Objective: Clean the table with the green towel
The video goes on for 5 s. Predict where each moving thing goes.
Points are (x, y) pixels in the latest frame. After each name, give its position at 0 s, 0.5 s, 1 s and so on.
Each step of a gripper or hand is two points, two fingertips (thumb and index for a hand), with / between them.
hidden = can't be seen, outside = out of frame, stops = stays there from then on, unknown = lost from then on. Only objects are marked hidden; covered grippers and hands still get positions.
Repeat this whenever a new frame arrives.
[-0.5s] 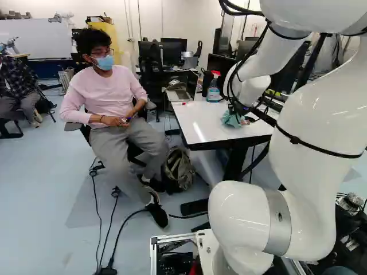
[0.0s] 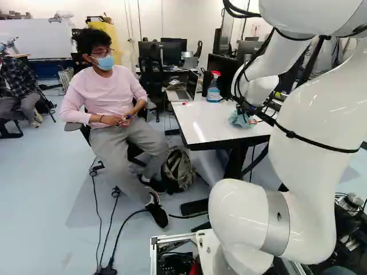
green towel: (241, 119) (249, 119) (257, 120) (258, 121) (257, 124) stops
white marker with blue cap: (124, 119) (126, 119) (127, 119) (130, 120) (131, 118) (132, 119) (132, 119) (132, 119) (131, 119) stops
human hand on the left: (124, 118)/(126, 122) (125, 119)/(127, 122) (126, 119)/(129, 122) (150, 103)/(150, 107) (170, 93)/(175, 91) (170, 93)/(175, 91) (170, 93)/(175, 92) (170, 93)/(175, 92) (170, 93)/(175, 92) (155, 93)/(159, 95) (132, 113)/(134, 118)
human hand on the right: (126, 116)/(123, 121) (126, 116)/(123, 121) (126, 116)/(124, 121) (130, 118)/(129, 124) (132, 116)/(130, 121) (133, 116)/(131, 122) (133, 116)/(131, 122) (134, 116)/(131, 122) (134, 117)/(131, 122) (132, 117)/(130, 122) (130, 117)/(127, 122)
robot's right gripper: (240, 118)/(242, 118) (248, 118)/(250, 118) (256, 118)/(258, 118) (256, 118)/(261, 118) (247, 115)/(271, 119) (245, 114)/(269, 119) (236, 114)/(260, 117) (223, 114)/(246, 117) (208, 117)/(231, 118) (197, 121)/(221, 121) (191, 124)/(216, 123)

